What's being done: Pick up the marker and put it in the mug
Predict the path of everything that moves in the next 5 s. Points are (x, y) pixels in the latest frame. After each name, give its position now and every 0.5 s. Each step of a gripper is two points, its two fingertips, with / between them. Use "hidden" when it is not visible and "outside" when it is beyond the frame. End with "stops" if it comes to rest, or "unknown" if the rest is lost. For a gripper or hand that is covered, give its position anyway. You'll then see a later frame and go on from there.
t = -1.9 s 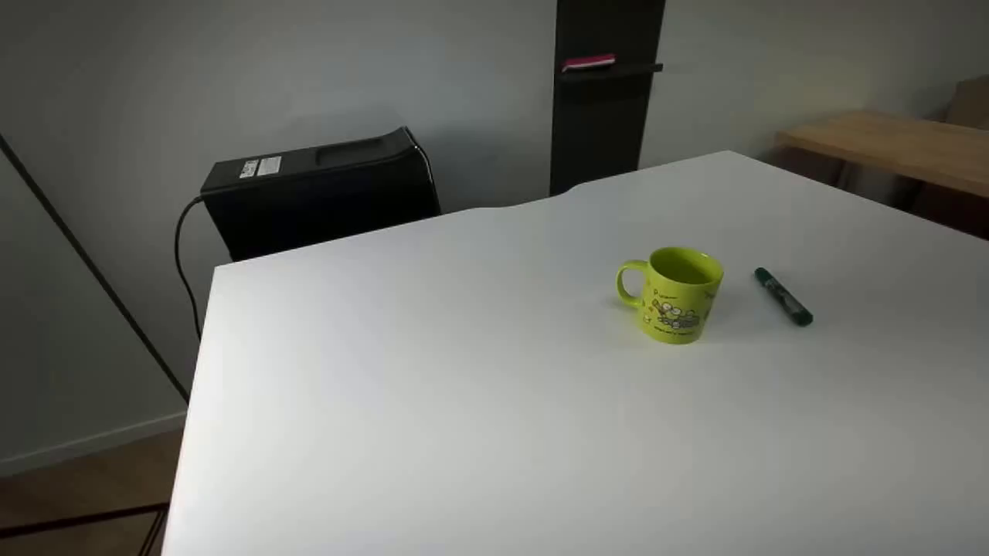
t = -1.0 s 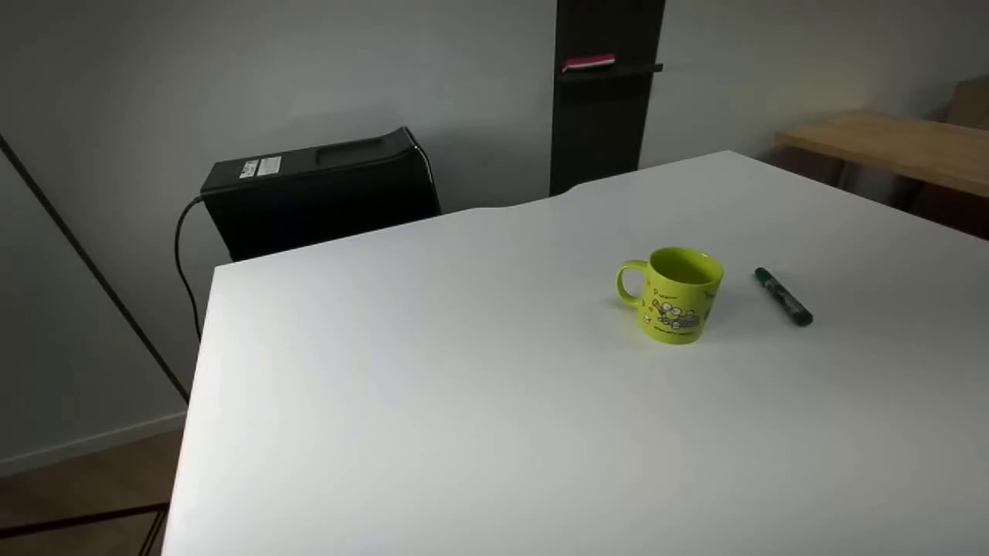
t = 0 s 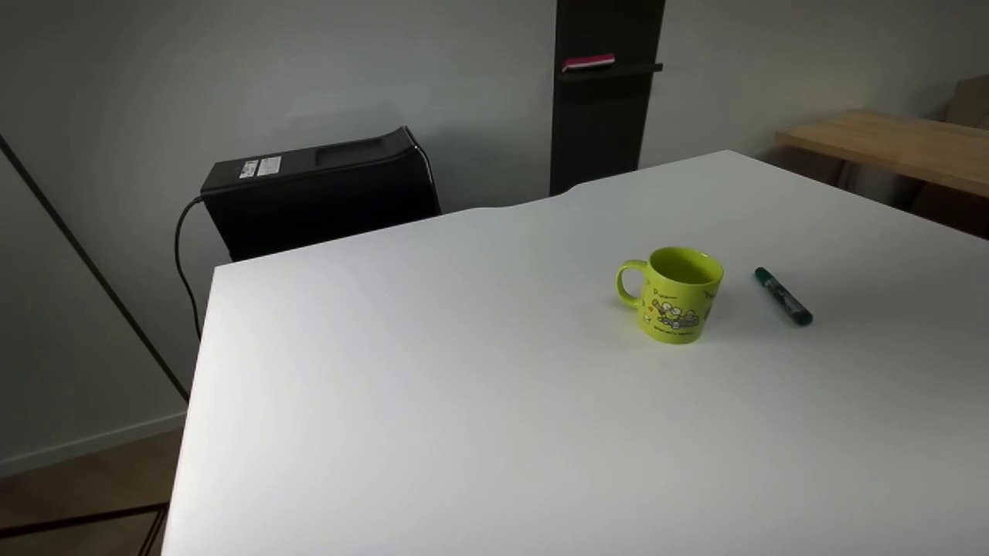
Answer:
gripper: outside outside outside/(899, 131) (884, 150)/(808, 148) (845, 163)/(774, 164) (847, 190)/(776, 191) (850, 195)/(779, 197) (852, 200)/(781, 202) (857, 236)/(786, 240) (848, 259)/(780, 263) (843, 274)/(777, 277)

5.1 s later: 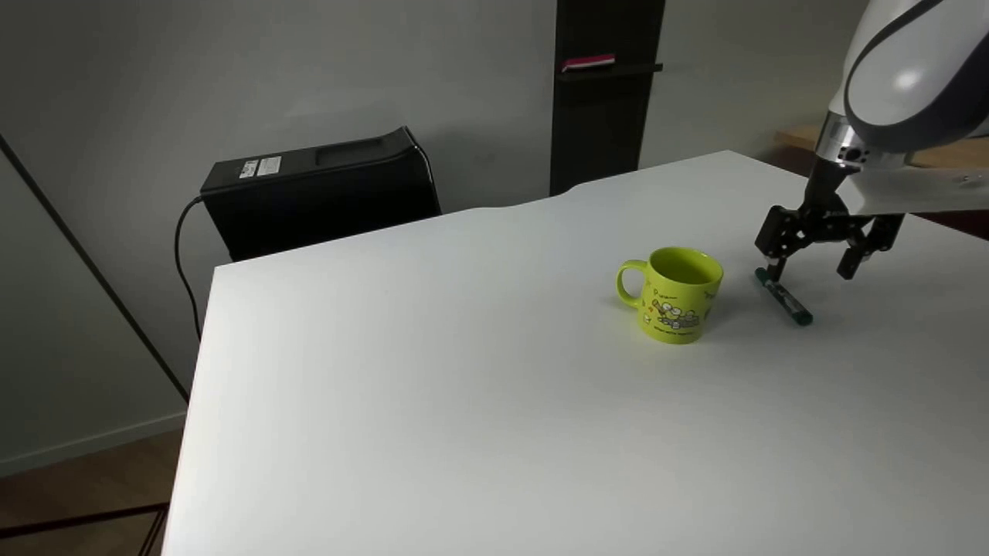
green marker: (783, 297) (783, 297) (783, 297) (783, 297) (783, 297) (787, 297) (813, 293) (820, 282) (811, 265) (800, 247) (769, 230)
gripper: (842, 275)/(776, 278) (834, 284)/(769, 286) (829, 289)/(765, 291) (829, 292)/(764, 293) (835, 304)/(769, 305) (819, 309)/(778, 309) (826, 300)/(810, 301) (844, 292)/(828, 293) (833, 273)/(817, 274) (813, 254)/(796, 255) (780, 237)/(763, 237)

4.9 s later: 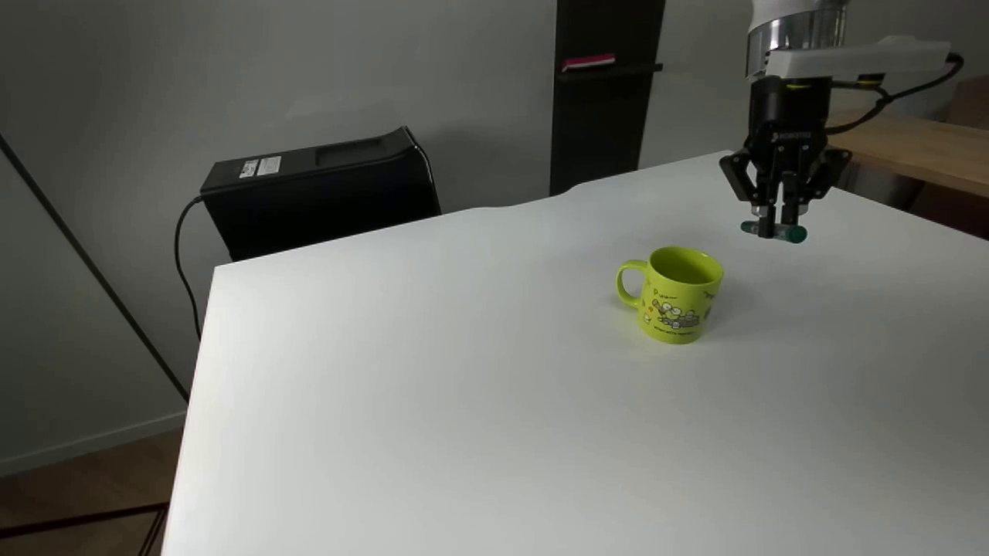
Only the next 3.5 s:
green marker: (773, 230) (744, 230) (732, 236) (727, 244) (734, 259) (734, 276) (731, 282) (713, 293)
lime green mug: (675, 293) (675, 293) (675, 293) (675, 293) (677, 294) (691, 299) (699, 302) (700, 303)
gripper: (785, 238)/(768, 239) (754, 238)/(737, 237) (741, 245)/(723, 245) (737, 250)/(719, 250) (747, 268)/(729, 268) (747, 287)/(729, 287) (749, 292)/(726, 292) (766, 283)/(703, 283)

